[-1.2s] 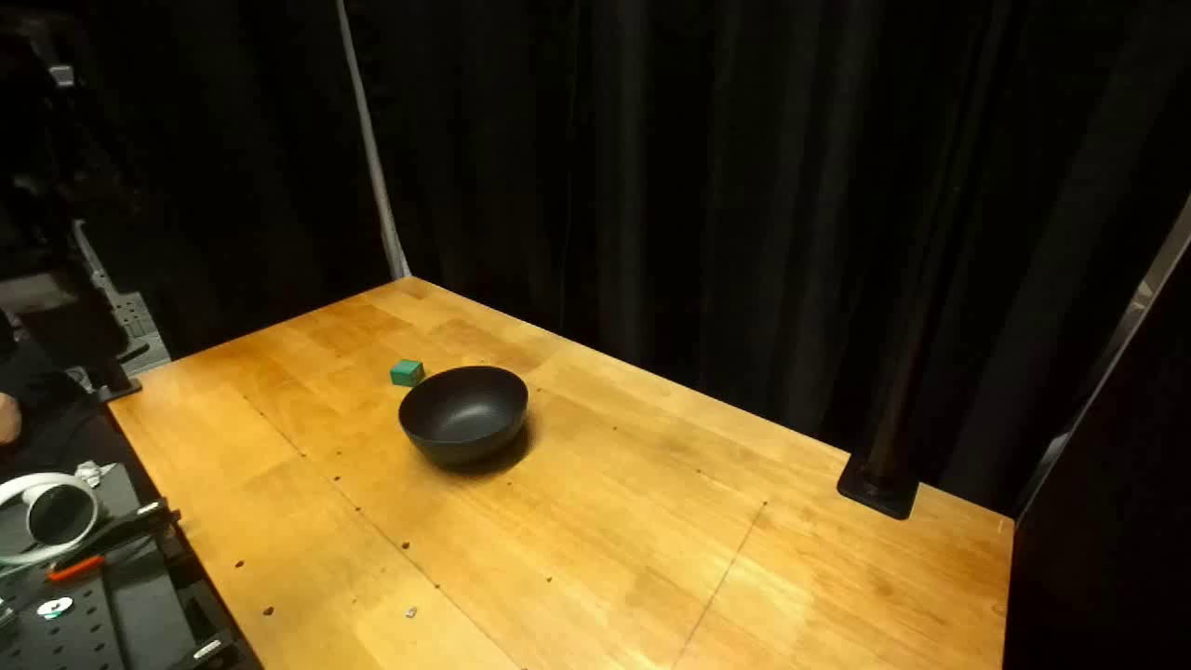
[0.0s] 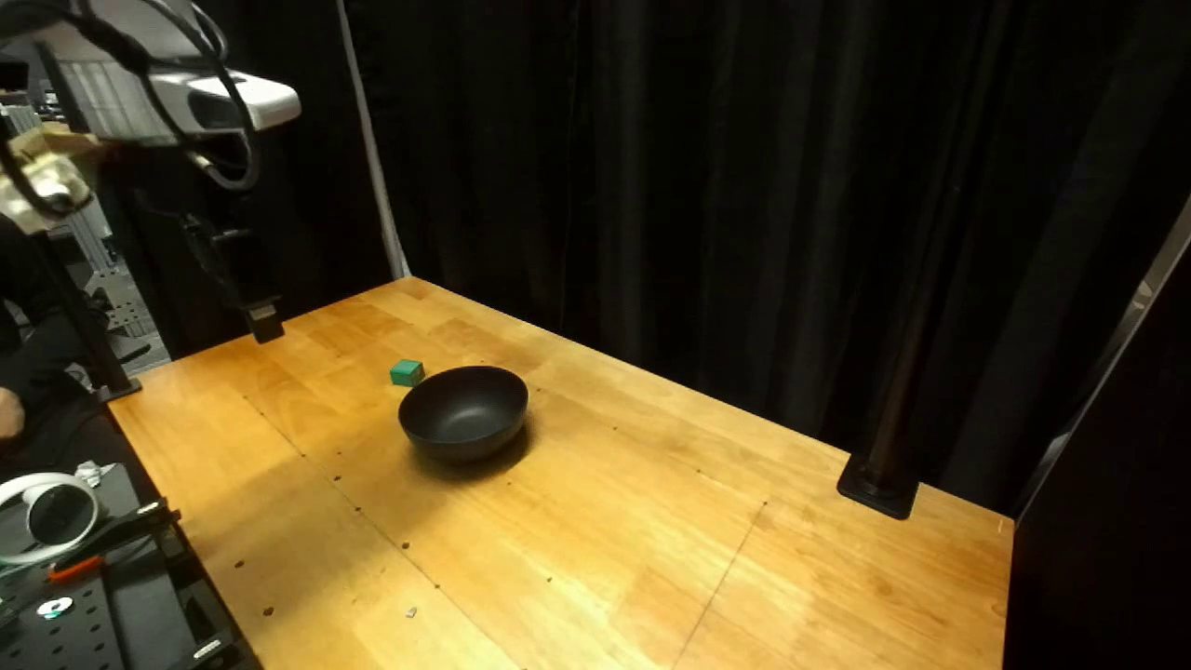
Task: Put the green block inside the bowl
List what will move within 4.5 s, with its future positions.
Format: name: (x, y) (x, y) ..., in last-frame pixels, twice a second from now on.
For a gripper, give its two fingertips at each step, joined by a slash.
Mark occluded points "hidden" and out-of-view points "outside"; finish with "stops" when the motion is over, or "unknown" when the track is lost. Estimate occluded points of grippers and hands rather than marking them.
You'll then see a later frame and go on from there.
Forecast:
green block: (408, 374) (408, 374) (408, 374) (408, 374) (408, 374) (408, 374) (409, 374) (437, 347) (482, 364) (474, 413)
gripper: (274, 337)/(242, 307) (329, 363)/(287, 346) (377, 386)/(335, 369) (398, 388)/(358, 373) (414, 385)/(373, 373) (420, 379)/(388, 372) (427, 382)/(407, 378) (448, 350)/(428, 345) (504, 364)/(484, 361) (453, 383)/(412, 367)

